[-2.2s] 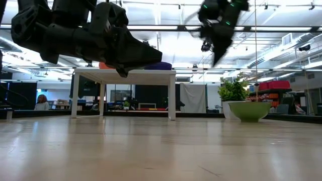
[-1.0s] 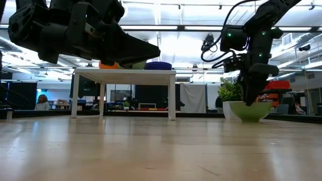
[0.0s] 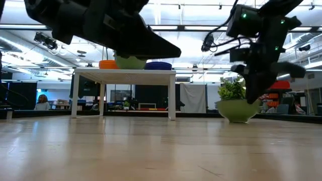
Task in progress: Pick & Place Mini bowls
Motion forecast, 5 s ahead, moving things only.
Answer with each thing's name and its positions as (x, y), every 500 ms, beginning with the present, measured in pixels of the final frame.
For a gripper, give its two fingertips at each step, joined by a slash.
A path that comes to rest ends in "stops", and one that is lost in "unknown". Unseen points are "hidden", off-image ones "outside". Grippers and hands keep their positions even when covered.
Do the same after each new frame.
green bowl: (238, 110) (215, 88) (206, 79) (197, 72) (184, 51) (156, 30) (132, 39) (131, 47) (132, 50) stops
robot's left gripper: (180, 53)/(179, 51) (184, 57)/(180, 58) (192, 61)/(184, 62) (183, 63)/(182, 63) (181, 64)/(181, 64) (158, 1)/(158, 1) (134, 38)/(134, 38) (135, 42)/(135, 42) (137, 47)/(137, 47) (135, 48)/(136, 47) (135, 42)/(135, 40)
robot's right gripper: (250, 104)/(249, 104) (240, 76)/(240, 76) (230, 65)/(230, 65) (225, 60)/(225, 59) (206, 10)/(193, 12) (226, 42)/(218, 49) (228, 54)/(223, 57) stops

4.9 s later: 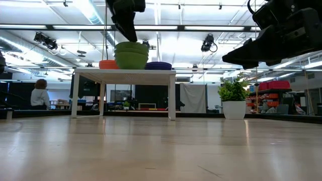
purple mini bowl: hidden hidden hidden hidden hidden hidden hidden hidden (203, 25) (175, 20) (158, 38)
robot's left gripper: (135, 45)/(136, 42) (133, 41)/(134, 41) (135, 42)/(135, 42) (136, 20)/(136, 20) (129, 21)/(129, 21) (111, 13)/(111, 12) (111, 24)/(110, 23) (111, 23)/(111, 22) (113, 20)/(113, 19) stops
robot's right gripper: (229, 56)/(224, 59) (229, 56)/(224, 59) (229, 57)/(224, 60) (229, 59)/(225, 62) (235, 33)/(228, 40) outside/(263, 8) outside outside outside (164, 6)/(164, 6) (161, 41)/(161, 41)

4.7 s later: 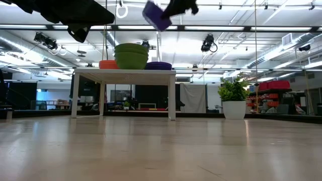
purple mini bowl: (157, 16) (159, 53) (159, 60) (158, 62) (158, 65) stops
robot's left gripper: (114, 19)/(114, 18) (116, 19)/(116, 18) (121, 24)/(121, 23) (120, 23)/(120, 22) (120, 23)/(120, 22) (120, 22)/(119, 22) (123, 25)/(123, 25) (134, 34)/(135, 33) (135, 32)/(135, 31) (135, 29)/(135, 29) (123, 23)/(123, 22)
robot's right gripper: (160, 16)/(160, 16) (166, 54)/(166, 54) (166, 62)/(166, 62) (164, 61)/(163, 60) (167, 57)/(164, 54) (194, 37)/(193, 38) (229, 26)/(229, 26) (236, 40)/(236, 40) (245, 46)/(245, 46) (251, 45)/(251, 45) (251, 44)/(251, 44)

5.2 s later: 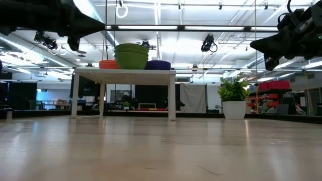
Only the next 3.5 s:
robot's left gripper: (107, 26)/(107, 26) (87, 29)/(87, 29) (84, 43)/(84, 43) (84, 47)/(83, 46) stops
robot's right gripper: (251, 44)/(251, 45) (251, 45)/(251, 45) (252, 44)/(252, 45) (252, 44)/(252, 44) (259, 39)/(259, 39) stops

